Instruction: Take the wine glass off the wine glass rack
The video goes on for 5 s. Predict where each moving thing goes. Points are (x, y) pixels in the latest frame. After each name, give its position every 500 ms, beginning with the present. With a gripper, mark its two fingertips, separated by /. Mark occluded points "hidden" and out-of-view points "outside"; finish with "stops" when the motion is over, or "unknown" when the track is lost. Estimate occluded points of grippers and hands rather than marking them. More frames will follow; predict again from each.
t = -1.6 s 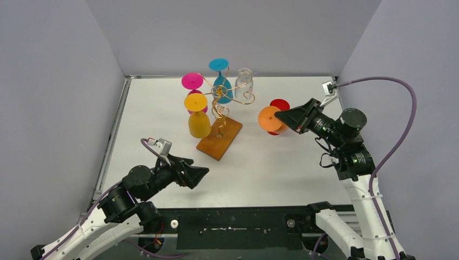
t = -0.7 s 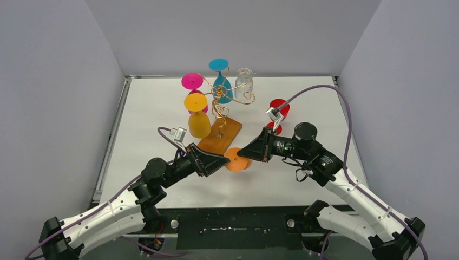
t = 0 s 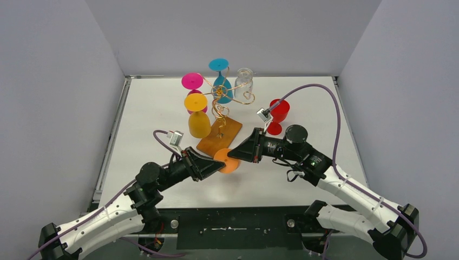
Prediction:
robot's left gripper: (224, 162)/(225, 163) (224, 164)/(224, 164) (225, 165)/(226, 166) (231, 169)/(232, 170) (221, 164)/(222, 165) (224, 164)/(229, 165) (226, 163)/(226, 164) (226, 164)/(226, 164) (224, 171)/(224, 171) (222, 182)/(222, 183) (221, 188)/(221, 189)
robot's right gripper: (228, 153)/(229, 153) (228, 154)/(229, 153) (228, 156)/(229, 155) (233, 154)/(234, 154) (234, 151)/(235, 150) (233, 150)/(234, 150) (232, 152)/(232, 152) (229, 155)/(230, 154) (237, 153)/(244, 148) (242, 149)/(258, 145) (252, 144)/(260, 146)

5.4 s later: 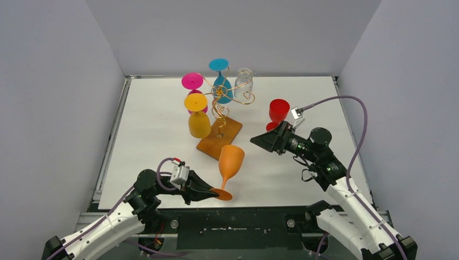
orange wine glass: (229, 167) (232, 170) (235, 173) (235, 173) (235, 173) (235, 172) (236, 169) (247, 159) (264, 154) (285, 146) (301, 137)
robot's left gripper: (220, 192)/(219, 194) (219, 197)/(219, 198) (219, 199)/(218, 200) (218, 200)/(217, 201) (217, 200)/(217, 201) (217, 199)/(217, 200) (216, 179)/(216, 195) (202, 158)/(211, 172) (180, 148)/(194, 157) (170, 147)/(186, 153) (162, 148)/(182, 152)
robot's right gripper: (251, 139)/(259, 141) (242, 145)/(246, 147) (236, 157)/(238, 156) (237, 157)/(237, 157) (236, 159)/(236, 158) (236, 160)/(236, 159) (236, 156)/(236, 156) (246, 149)/(247, 148) (263, 142)/(264, 142) (286, 140)/(288, 140) (301, 125)/(303, 125)

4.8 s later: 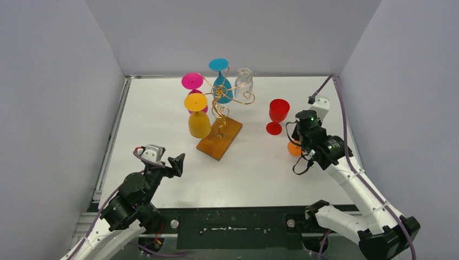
orange wine glass: (301, 139) (301, 132) (301, 125) (301, 123) (300, 121) (297, 118) stops
robot's left gripper: (165, 148)/(183, 153) (159, 148)/(183, 152) (161, 148)/(184, 153) (162, 148)/(185, 153) (165, 149)/(188, 155) (168, 148)/(190, 156) stops
robot's right gripper: (299, 128)/(301, 128) (303, 116)/(305, 116) (298, 111)/(299, 112) (296, 111)/(297, 111) (295, 110)/(296, 110) (293, 107)/(296, 107) (293, 107)/(296, 107) (291, 109)/(294, 109) (293, 103)/(298, 104) (287, 88)/(299, 91) (260, 76)/(270, 81)

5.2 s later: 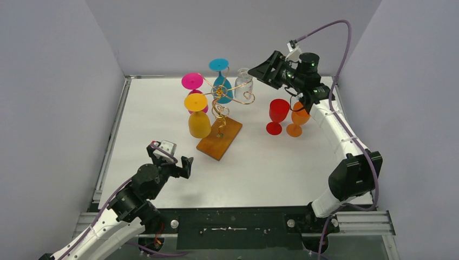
clear wine glass: (244, 84) (244, 84) (245, 85) (244, 84) (242, 83) (242, 82) (245, 82) (248, 81) (250, 80) stops
robot's right gripper: (249, 72)/(257, 77) (242, 71)/(249, 74) (243, 73)/(247, 74) (242, 72)/(247, 73) (241, 71)/(248, 72) (239, 69)/(247, 71) (238, 70)/(244, 71) (241, 68)/(245, 69) (242, 67)/(245, 67) (242, 68)/(244, 69) (249, 68)/(250, 69)

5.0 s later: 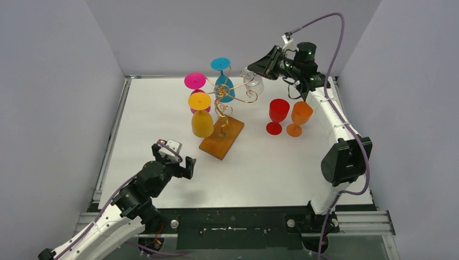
clear wine glass: (253, 80) (250, 81) (247, 83) (245, 83) (245, 80) (246, 77) (250, 71) (254, 69) (266, 75) (281, 93) (287, 113)
robot's right gripper: (248, 68)/(250, 69) (246, 69)/(247, 70) (239, 72)/(240, 73) (239, 70)/(240, 71) (237, 69)/(239, 70) (240, 63)/(242, 64) (245, 58)/(246, 59) (248, 56)/(250, 57) (261, 54)/(263, 55) (283, 64)/(285, 65) (284, 101)/(286, 102)

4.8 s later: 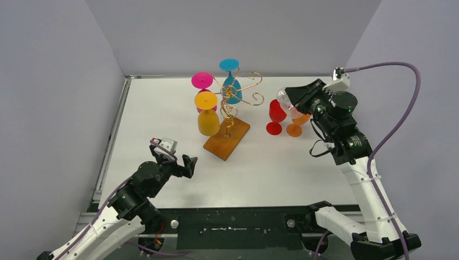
clear wine glass: (290, 103) (275, 131) (254, 152) (241, 156) (232, 157) (227, 159) stops
robot's left gripper: (175, 149)/(196, 157) (180, 152)/(199, 159) (197, 158)/(212, 162) (219, 159)/(224, 160) (224, 160)/(226, 160) (226, 162)/(227, 162) (225, 163)/(225, 163) (226, 168)/(226, 168) (227, 168)/(227, 169) (228, 166)/(228, 167) (225, 165)/(226, 166)
robot's right gripper: (287, 89)/(289, 90) (270, 119)/(272, 120) (251, 144)/(253, 144) (238, 146)/(240, 146) (230, 149)/(231, 149) (224, 152)/(225, 152) (222, 154)/(223, 153) (222, 160)/(224, 158) stops

